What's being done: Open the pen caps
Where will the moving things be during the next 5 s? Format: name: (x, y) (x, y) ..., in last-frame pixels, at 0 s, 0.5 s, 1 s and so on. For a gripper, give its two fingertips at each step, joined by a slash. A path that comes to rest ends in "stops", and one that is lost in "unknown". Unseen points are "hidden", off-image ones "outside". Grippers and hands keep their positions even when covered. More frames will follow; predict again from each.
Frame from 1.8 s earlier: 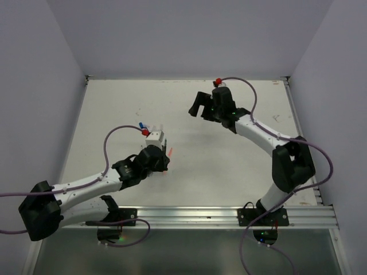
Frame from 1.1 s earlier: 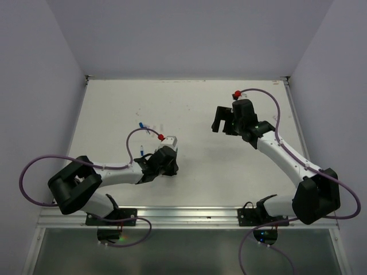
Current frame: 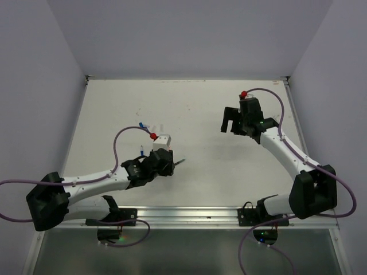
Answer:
pinkish-red pen: hidden (263, 136) (263, 136) (263, 136) (263, 139) (259, 140) (258, 141) (257, 141) (251, 145) (228, 148) (203, 154)
robot's left gripper: (167, 164)/(174, 165) (175, 160)/(183, 162) (181, 164)/(189, 168) (184, 163)/(191, 167) (184, 163)/(191, 168) (183, 163)/(191, 167) (180, 166)/(188, 170) (183, 168)/(190, 172) (186, 168)/(193, 173) (179, 167)/(187, 171) (181, 165)/(189, 168)
robot's right gripper: (222, 128)/(241, 130) (239, 119)/(258, 121) (249, 128)/(267, 130) (247, 130)/(264, 132) (247, 132)/(261, 134) (241, 133)/(248, 133) (239, 134)/(252, 134) (244, 138)/(256, 137) (246, 138)/(247, 138) (223, 139)/(225, 139) (198, 146)/(199, 146)

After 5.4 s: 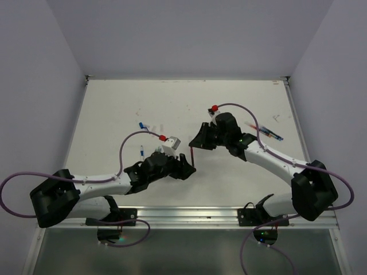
pinkish-red pen: (192, 156) (191, 156) (190, 157) (189, 157) (188, 158) (184, 159) (169, 157) (151, 145) (147, 145) (166, 159) (184, 169)
robot's left gripper: (186, 165)/(195, 168) (193, 163)/(194, 163) (190, 163)/(190, 164) (194, 167)/(194, 168) (194, 165)/(194, 166) (191, 166)/(191, 166) (174, 166)/(175, 166) (154, 152)/(155, 152) (150, 151)/(150, 151) (171, 164)/(171, 164) (186, 180)/(186, 180)
robot's right gripper: (190, 144)/(191, 144) (188, 144)/(189, 145) (181, 143)/(194, 145) (179, 140)/(182, 139) (180, 141)/(183, 141) (181, 142)/(182, 142) (182, 123)/(183, 123) (171, 129)/(172, 130) (160, 128)/(166, 129) (176, 125)/(184, 126) (224, 111)/(234, 114)

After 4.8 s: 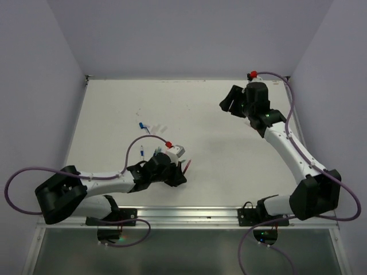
pinkish-red pen: (184, 171) (184, 163) (180, 160) (176, 157) hidden (173, 154) hidden hidden hidden hidden hidden
robot's left gripper: (185, 179)/(186, 179) (184, 171)/(184, 171) (173, 158)/(174, 158) (177, 164)/(177, 164) (175, 159)/(175, 159) (169, 159)/(173, 159) (162, 166)/(171, 167) (176, 156)/(189, 160) (181, 156)/(194, 161) stops
robot's right gripper: (220, 104)/(230, 107) (228, 118)/(238, 121) (229, 119)/(239, 122) (234, 121)/(245, 124) (235, 119)/(246, 122) (237, 119)/(248, 122) (242, 121)/(256, 124) (246, 126)/(260, 129) (245, 126)/(258, 129) (244, 124)/(257, 127) (245, 121)/(257, 124)

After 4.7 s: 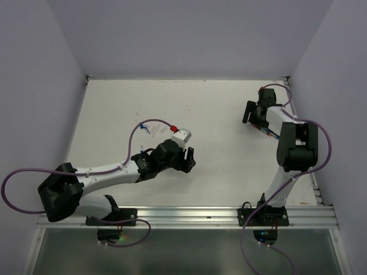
orange-red pen: (259, 130) (259, 130) (259, 130) (259, 130) (247, 132) (235, 142) (221, 156) (209, 158) (199, 160) (193, 161) (190, 162)
robot's left gripper: (183, 157)/(195, 163) (182, 156)/(194, 161) (182, 156)/(194, 162) (182, 156)/(193, 162) (181, 157)/(192, 162) (179, 161)/(190, 166) (184, 168)/(193, 172) (193, 168)/(200, 173) (198, 166)/(204, 170) (200, 168)/(200, 168) (194, 170)/(194, 170)
robot's right gripper: (245, 122)/(257, 126) (244, 121)/(257, 124) (244, 121)/(257, 124) (244, 122)/(256, 124) (245, 124)/(253, 126) (242, 128)/(243, 128) (220, 144)/(220, 144) (205, 142)/(205, 142) (192, 144)/(193, 144) (192, 141)/(193, 141) (187, 144)/(189, 144)

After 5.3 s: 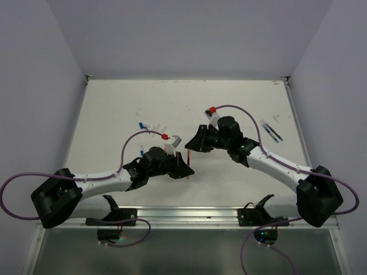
orange-red pen: (188, 163) (187, 164) (181, 163) (168, 159) (154, 142) (150, 138) (155, 142) (170, 151) (175, 159) (175, 164) (173, 164)
robot's left gripper: (193, 171)/(193, 171) (192, 170)/(192, 171) (186, 170)/(187, 170) (176, 170)/(176, 170) (158, 141)/(158, 140) (153, 144)/(154, 144) (156, 147)/(157, 147) (174, 158)/(174, 158) (176, 168)/(177, 168) (173, 166)/(177, 167) (170, 164)/(178, 166)
robot's right gripper: (185, 146)/(187, 146) (183, 149)/(184, 148) (177, 147)/(178, 147) (175, 121)/(176, 121) (170, 128)/(171, 128) (166, 127)/(170, 128) (165, 126)/(170, 127) (188, 113)/(200, 115) (221, 118)/(239, 123) (236, 122)/(255, 126) (239, 124)/(258, 129)

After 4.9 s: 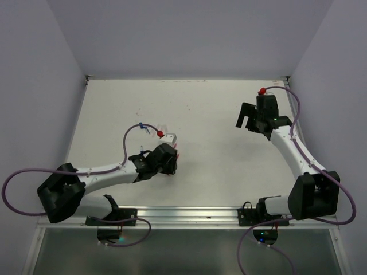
light blue pen: hidden hidden (270, 132) (269, 132) (268, 132) (254, 130) (235, 134) (201, 143) (188, 145) (184, 145) (181, 147)
robot's left gripper: (169, 165)/(176, 166) (180, 158)/(189, 162) (187, 162)/(195, 168) (187, 163)/(195, 169) (187, 163)/(195, 169) (186, 162)/(193, 169) (177, 167)/(184, 171) (175, 168)/(182, 171) (178, 161)/(185, 164) (183, 160)/(189, 162) (187, 159)/(188, 159)
robot's right gripper: (239, 124)/(258, 129) (254, 124)/(273, 130) (259, 127)/(276, 132) (257, 128)/(274, 133) (257, 130)/(272, 134) (250, 133)/(254, 133) (236, 136)/(236, 136) (196, 146)/(196, 146) (190, 144)/(190, 144) (184, 148)/(184, 148) (181, 151)/(181, 151)

